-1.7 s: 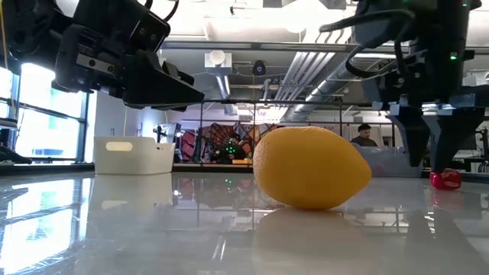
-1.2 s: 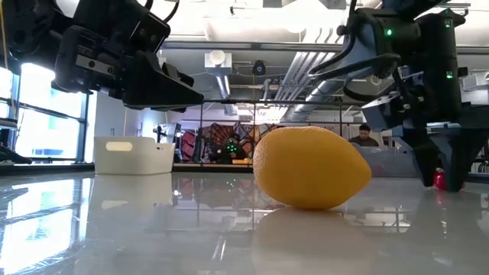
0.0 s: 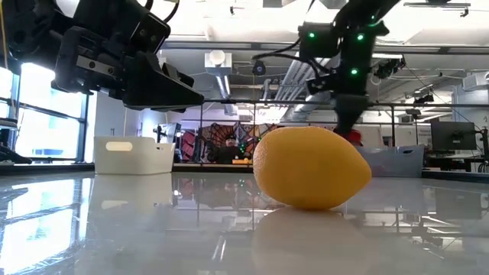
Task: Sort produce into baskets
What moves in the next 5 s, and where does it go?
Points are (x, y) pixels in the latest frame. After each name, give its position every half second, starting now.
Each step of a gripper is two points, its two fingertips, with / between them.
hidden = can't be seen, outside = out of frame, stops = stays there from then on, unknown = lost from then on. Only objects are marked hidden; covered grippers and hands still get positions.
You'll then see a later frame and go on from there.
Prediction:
yellow lemon: (310, 168) (310, 168) (310, 168) (310, 168) (310, 168) (310, 168) (310, 168) (306, 168) (298, 167) (291, 167) (278, 166)
small red produce: (348, 138) (366, 145) (375, 161) (373, 168) stops
robot's right gripper: (342, 140)/(342, 140) (354, 133)/(355, 133) (371, 157)/(371, 157) (365, 154)/(374, 151) (352, 120)/(353, 120) (336, 112)/(336, 112) (345, 95)/(345, 95) (360, 138)/(358, 140) (347, 129)/(339, 143) (323, 169)/(323, 170) (290, 156)/(302, 162)

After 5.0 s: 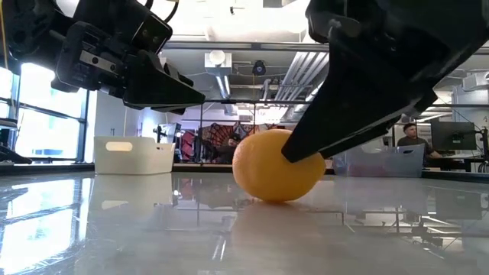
yellow lemon: (278, 166) (270, 166) (271, 167) (268, 166) (261, 142) (254, 102) (234, 79) (219, 63) (217, 61) (214, 58) (218, 61)
robot's left gripper: (201, 99)/(201, 99) (201, 99)/(201, 99) (201, 99)/(201, 99) (197, 100)/(197, 100) (195, 99)/(195, 99) (199, 89)/(194, 89) (207, 52)/(190, 57) (207, 52)/(186, 58) (206, 52)/(184, 59) (204, 53)/(187, 57) (206, 58)/(194, 60)
robot's right gripper: (290, 156)/(302, 162) (295, 173)/(304, 168) (293, 180)/(291, 162) (275, 177)/(272, 160) (269, 170)/(271, 161) (258, 103)/(265, 109) (240, 71)/(247, 89) (226, 50)/(232, 75) (216, 44)/(222, 71) (217, 39)/(224, 74) (302, 22)/(306, 40)

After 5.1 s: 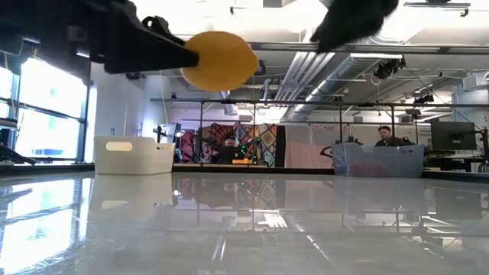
yellow lemon: (219, 61) (195, 81) (170, 102) (136, 126) (121, 139) (121, 157) stops
robot's left gripper: (208, 57)/(198, 59) (200, 60)/(197, 54) (159, 98)/(167, 98) (121, 120)/(133, 122) (114, 130)/(127, 133) (116, 130)/(131, 133) (138, 123)/(151, 124) (192, 78)/(193, 75) (190, 60)/(189, 58) (187, 52)/(187, 52) (168, 44)/(168, 44)
robot's right gripper: (312, 41)/(317, 52) (316, 135)/(317, 136) (324, 151)/(324, 151) (324, 151)/(324, 151) (324, 151)/(324, 151) (324, 151)/(324, 151) (324, 151)/(324, 151) (320, 159)/(320, 159) (296, 117)/(296, 117) (334, 105)/(334, 105) (358, 100)/(358, 100)

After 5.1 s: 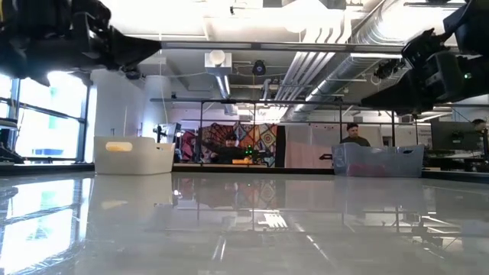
robot's left gripper: (162, 45)/(162, 45) (144, 55)/(144, 55) (132, 57)/(132, 57) (133, 78)/(133, 78) (134, 83)/(134, 83) stops
robot's right gripper: (360, 104)/(360, 104) (362, 97)/(362, 97) (364, 91)/(364, 91) (366, 95)/(366, 95) (372, 111)/(372, 111) stops

